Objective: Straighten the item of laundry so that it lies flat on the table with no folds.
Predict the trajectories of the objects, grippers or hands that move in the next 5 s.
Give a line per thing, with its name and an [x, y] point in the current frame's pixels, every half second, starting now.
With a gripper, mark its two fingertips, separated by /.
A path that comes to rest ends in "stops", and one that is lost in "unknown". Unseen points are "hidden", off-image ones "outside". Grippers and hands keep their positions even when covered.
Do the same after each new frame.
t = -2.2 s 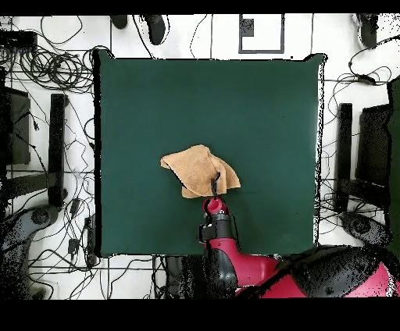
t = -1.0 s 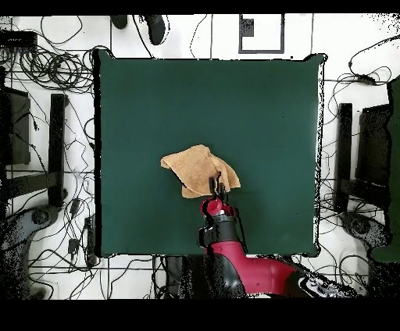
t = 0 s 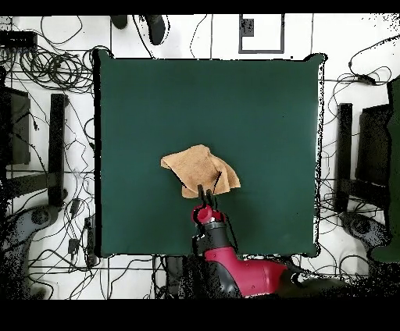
black two-finger gripper: [200, 185]/[209, 190] [203, 187]/[212, 190] [201, 194]/[210, 198] [202, 202]/[211, 204] [207, 203]/[215, 204] [213, 200]/[221, 200] [211, 200]/[218, 200] [212, 195]/[220, 196] [214, 194]/[222, 195] [215, 193]/[220, 194] [214, 192]/[217, 194]

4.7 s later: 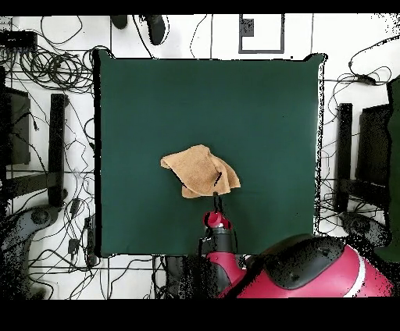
black two-finger gripper: [215, 192]/[219, 194] [214, 192]/[217, 194] [215, 192]/[219, 194] [217, 189]/[223, 193] [218, 184]/[227, 190] [216, 180]/[225, 189] [216, 177]/[224, 187] [216, 175]/[223, 185] [216, 174]/[223, 184] [217, 174]/[222, 180] [217, 174]/[220, 176]

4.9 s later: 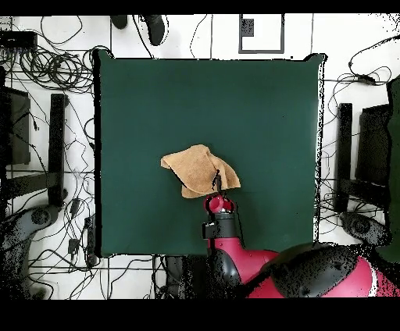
tan towel: [201, 172] [201, 172] [201, 173] [202, 181] [205, 196] [204, 201] [209, 206] [210, 206] [209, 205] stops
black two-finger gripper: [217, 174]/[220, 176] [217, 174]/[220, 176] [216, 177]/[219, 179] [217, 192]/[221, 193] [222, 219]/[225, 219] [220, 227]/[223, 227] [235, 231]/[238, 231] [237, 231]/[240, 231] [232, 227]/[235, 228] [231, 224]/[234, 225] [231, 222]/[234, 222]

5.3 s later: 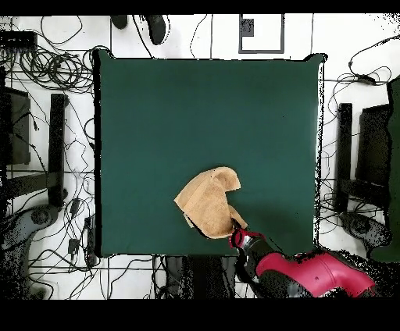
tan towel: [208, 202] [208, 200] [208, 196] [213, 193] [236, 193] [253, 191] [259, 188] [259, 182] [258, 176] [259, 174] [260, 173]
black two-finger gripper: [232, 219]/[235, 219] [232, 212]/[236, 213] [231, 201]/[234, 201] [238, 195]/[241, 194] [266, 193]/[269, 192] [287, 190]/[290, 189] [292, 186]/[295, 185] [290, 175]/[294, 173] [287, 163]/[291, 161] [287, 157]/[291, 155] [290, 155]/[293, 153]

